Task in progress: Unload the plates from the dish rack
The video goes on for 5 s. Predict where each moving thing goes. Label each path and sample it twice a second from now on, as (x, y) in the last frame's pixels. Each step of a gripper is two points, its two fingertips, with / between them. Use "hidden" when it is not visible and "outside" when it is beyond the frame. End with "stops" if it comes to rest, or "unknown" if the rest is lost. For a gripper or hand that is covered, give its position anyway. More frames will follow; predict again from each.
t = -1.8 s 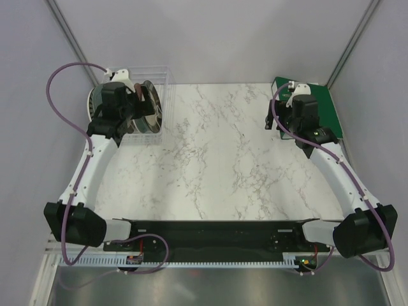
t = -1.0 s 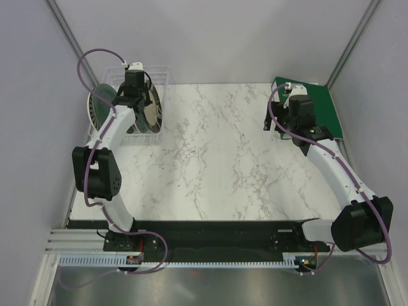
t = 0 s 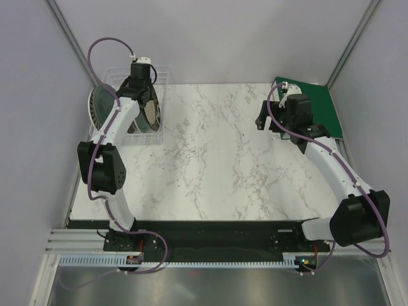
cream plate with dark patterned rim: (150, 106) (165, 111) (184, 118) (199, 121) (203, 126) (206, 123) (220, 100) (224, 94) (224, 99) stops
robot's left gripper: (142, 95)/(142, 95) (139, 81)/(139, 81) (169, 111)/(169, 111) (184, 113)/(184, 113) (189, 121)/(189, 121) (190, 121)/(196, 118) (182, 108)/(195, 105) (159, 99)/(177, 97) (144, 103)/(164, 100) (133, 106)/(154, 103) (126, 98)/(147, 94)
robot's right gripper: (257, 121)/(277, 122) (241, 118)/(257, 120) (222, 109)/(230, 112) (218, 130)/(226, 135) (220, 131)/(222, 132) (222, 128)/(222, 128) (238, 105)/(238, 105) (240, 103)/(240, 103) (237, 102)/(240, 106) (237, 104)/(243, 110) (236, 106)/(242, 112)

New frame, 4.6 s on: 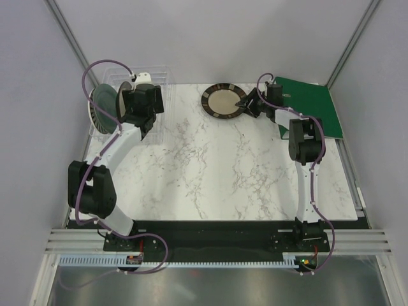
red plate with teal flower: hidden hidden hidden hidden hidden (148, 108) (182, 113) (196, 114) (201, 117) (208, 113) (225, 98)
robot's left gripper: (133, 106)/(153, 103) (126, 98)/(147, 94) (128, 108)/(147, 105) (135, 107)/(136, 107) (130, 107)/(131, 107) (131, 97)/(132, 97) (170, 116)/(171, 116) (184, 117)/(184, 117) (189, 120)/(190, 120) (179, 116)/(192, 113) (142, 96)/(162, 92)
robot's right gripper: (236, 105)/(242, 111) (236, 107)/(242, 112) (244, 102)/(253, 107) (252, 98)/(261, 101) (239, 107)/(248, 109) (226, 109)/(233, 111) (217, 113)/(221, 117) (214, 117)/(216, 121) (215, 119)/(215, 119) (221, 113)/(222, 113) (242, 98)/(242, 99)

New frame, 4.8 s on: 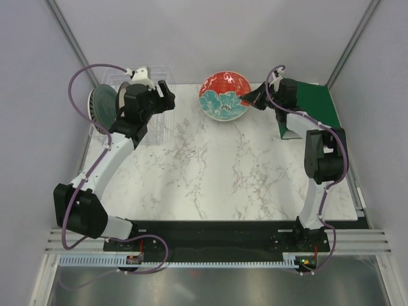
cream plate with glossy brown rim: (126, 107) (126, 107) hidden hidden (126, 107) (126, 107) (129, 109) (127, 104) (131, 89) (162, 104) (181, 111)
gray-green plate: (107, 109) (107, 109) (107, 109) (107, 109) (107, 109) (108, 109) (110, 110) (117, 118) stops
white plate with dark radial stripes: (101, 110) (101, 110) (101, 110) (101, 110) (101, 110) (101, 110) (103, 111) hidden hidden hidden (109, 117)
clear wire dish rack: (133, 106) (133, 106) (133, 106) (133, 106) (133, 106) (134, 106) (136, 106) (142, 113) stops
robot's left gripper: (155, 98)/(173, 95) (124, 100)/(145, 96) (117, 106)/(137, 102) (116, 113)/(132, 110) (120, 111)/(120, 111) (120, 111)/(120, 111) (120, 113)/(120, 112) (116, 110)/(117, 110) (116, 94)/(117, 93) (150, 112)/(151, 112) (174, 118)/(174, 117)
robot's right gripper: (241, 98)/(241, 98) (239, 103)/(239, 103) (238, 99)/(238, 99) (238, 99)/(238, 99) (234, 89)/(243, 97) (241, 91)/(256, 97) (243, 95)/(259, 100) (219, 105)/(233, 108) (208, 112)/(218, 115) (203, 109)/(209, 113) (197, 116)/(201, 119)

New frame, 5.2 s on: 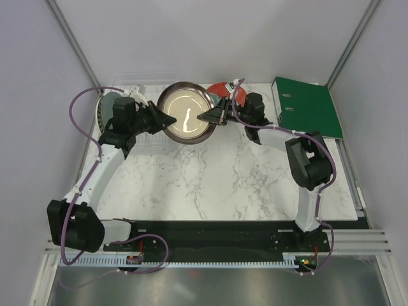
cream plate with glossy brown rim: (187, 113) (211, 115) (224, 124) (225, 137) (224, 141) stops
robot's left gripper: (174, 120)/(175, 120) (162, 116)/(174, 113) (137, 110)/(153, 107) (119, 111)/(137, 107) (112, 111)/(132, 107) (110, 112)/(130, 107) (100, 113)/(121, 108) (86, 118)/(106, 112) (87, 118)/(106, 113) (91, 116)/(110, 111) (94, 111)/(112, 105)
robot's right gripper: (199, 119)/(199, 119) (219, 123)/(219, 123) (238, 133)/(238, 133) (238, 148)/(239, 148) (235, 146)/(236, 147) (234, 144)/(242, 150) (238, 143)/(250, 150) (250, 138)/(265, 145) (249, 137)/(264, 143) (248, 141)/(262, 147) (247, 141)/(260, 148)

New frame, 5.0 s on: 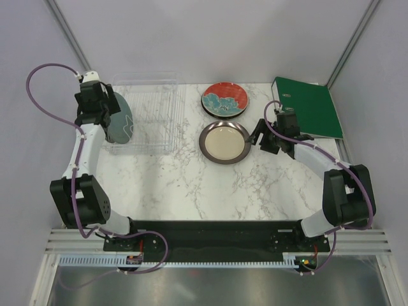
gray-green plate: (119, 118) (119, 118) (120, 114) (120, 112) (117, 108) (121, 100) (161, 111) (189, 120) (196, 124) (211, 129) (224, 135)
robot's left gripper: (93, 111)/(112, 105) (101, 115)/(118, 110) (109, 120)/(115, 118) (114, 116)/(115, 116) (108, 111)/(109, 110) (110, 101)/(112, 101) (155, 122)/(156, 121) (180, 126)/(181, 125) (184, 127)/(186, 126) (163, 119)/(176, 116) (118, 112)/(136, 107)
robot's right gripper: (247, 141)/(260, 147) (246, 143)/(260, 149) (245, 146)/(258, 152) (244, 146)/(257, 152) (242, 146)/(255, 152) (229, 131)/(241, 135) (213, 120)/(220, 126) (205, 120)/(209, 124) (210, 122)/(210, 122) (234, 121)/(234, 121) (241, 134)/(241, 134)

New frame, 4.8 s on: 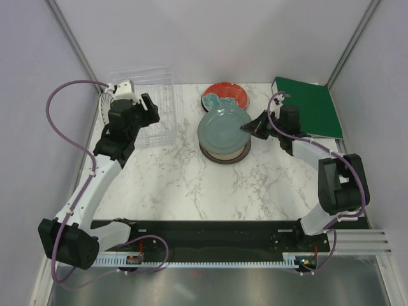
cream plate with glossy brown rim: (225, 142) (225, 142) (225, 143) (225, 144) (228, 145) (234, 146) (239, 146) (245, 147) stops
gray-green plate: (225, 129) (224, 142) (223, 142) (223, 140) (229, 143) (237, 145) (240, 146) (242, 148) stops
white plate with dark radial stripes: (111, 116) hidden (111, 116) (111, 116) (112, 116) (113, 116) (114, 117) (115, 117) (117, 109) (120, 97) (147, 100)
clear wire dish rack: (142, 108) (142, 108) (142, 108) (142, 108) (142, 108) (143, 109) (144, 109) (145, 110) (147, 110) (151, 111) (152, 111)
robot's left gripper: (138, 111)/(156, 107) (99, 117)/(117, 110) (93, 124)/(110, 117) (102, 121)/(105, 119) (104, 120)/(106, 119) (105, 121)/(108, 121) (107, 122)/(109, 121) (107, 122)/(109, 121) (102, 112)/(104, 111) (106, 102)/(109, 102) (130, 101)/(132, 100)
robot's right gripper: (242, 128)/(242, 128) (240, 140)/(241, 140) (240, 140)/(240, 140) (240, 137)/(240, 137) (243, 140)/(250, 145) (243, 141)/(258, 147) (245, 144)/(264, 146) (258, 144)/(278, 146) (257, 139)/(278, 141) (250, 138)/(271, 140) (230, 123)/(246, 127)

